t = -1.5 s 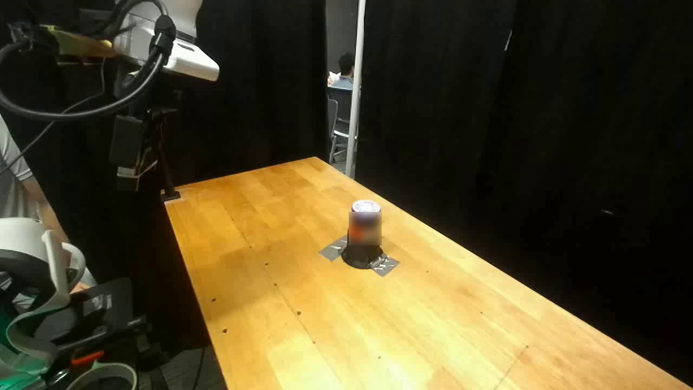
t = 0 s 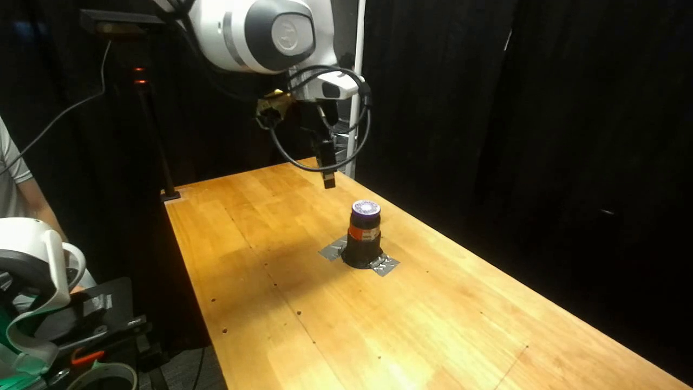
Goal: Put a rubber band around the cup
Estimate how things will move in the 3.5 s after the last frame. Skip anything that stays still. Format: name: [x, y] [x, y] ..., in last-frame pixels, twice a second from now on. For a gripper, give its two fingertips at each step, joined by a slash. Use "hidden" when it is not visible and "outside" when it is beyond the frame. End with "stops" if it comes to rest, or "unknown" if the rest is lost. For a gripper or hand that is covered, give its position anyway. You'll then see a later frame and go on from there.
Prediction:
thin rubber band: [328, 182] [360, 202] [368, 212] [368, 219] [363, 221] stops
black robot gripper: [330, 187]/[327, 178] [362, 208]/[358, 198] [374, 218]/[368, 209] [377, 230]/[371, 218] [360, 233]/[357, 219] [343, 235]/[343, 220] [337, 230]/[340, 217] [340, 218]/[345, 209]

